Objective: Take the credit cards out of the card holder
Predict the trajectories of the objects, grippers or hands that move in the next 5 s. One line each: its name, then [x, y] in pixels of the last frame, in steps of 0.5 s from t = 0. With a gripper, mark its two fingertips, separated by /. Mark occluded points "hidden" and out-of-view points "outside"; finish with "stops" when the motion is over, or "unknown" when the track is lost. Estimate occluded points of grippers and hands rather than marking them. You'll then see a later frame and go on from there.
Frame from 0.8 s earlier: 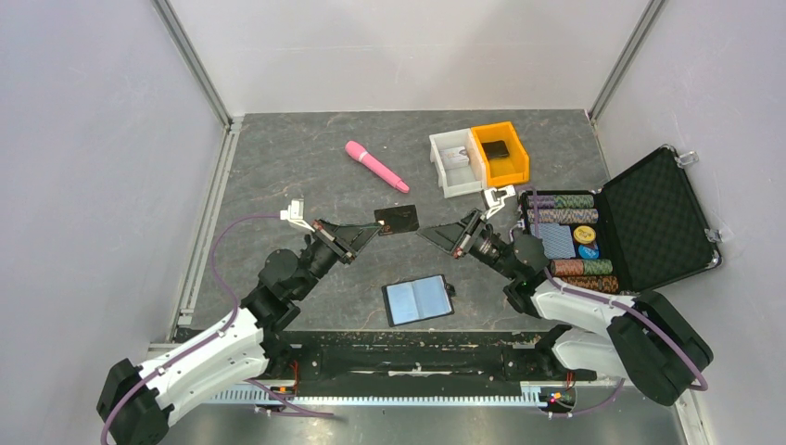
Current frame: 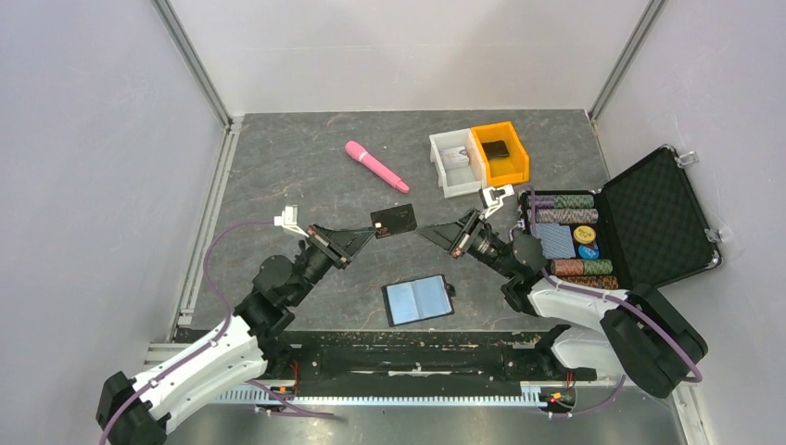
black credit card: [394, 220] [390, 225] [387, 231] [386, 232] [423, 176] [492, 148] stops
robot's left gripper: [374, 227]/[374, 227] [372, 231]/[375, 226] [373, 229]/[373, 229] [372, 233]/[374, 228] [352, 239]/[371, 231] [321, 233]/[355, 240] [312, 233]/[347, 241] stops
robot's right gripper: [416, 229]/[416, 229] [413, 235]/[413, 235] [406, 238]/[406, 238] [404, 235]/[404, 235] [440, 182]/[440, 182] [507, 148]/[507, 148] [512, 145]/[512, 145] [506, 143]/[506, 143] [502, 144]/[503, 145] [504, 141]/[506, 142] [508, 129]/[516, 132]

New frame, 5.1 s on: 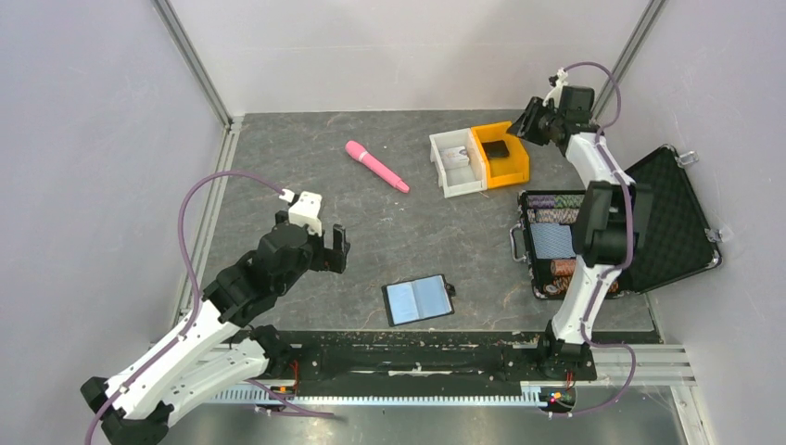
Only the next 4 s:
robot's left gripper: [313, 235]/[347, 243] [308, 239]/[343, 247] [297, 238]/[332, 243] [295, 238]/[330, 244] [295, 238]/[330, 244] [295, 238]/[331, 244] [296, 238]/[331, 244] [293, 229]/[328, 235] [290, 226]/[324, 234]
robot's right gripper: [509, 131]/[517, 134] [450, 204]/[464, 205] [403, 289]/[426, 280] [386, 309]/[412, 295] [393, 307]/[410, 298] [403, 299]/[403, 299] [396, 287]/[413, 280] [418, 244]/[456, 234] [454, 231]/[493, 229]

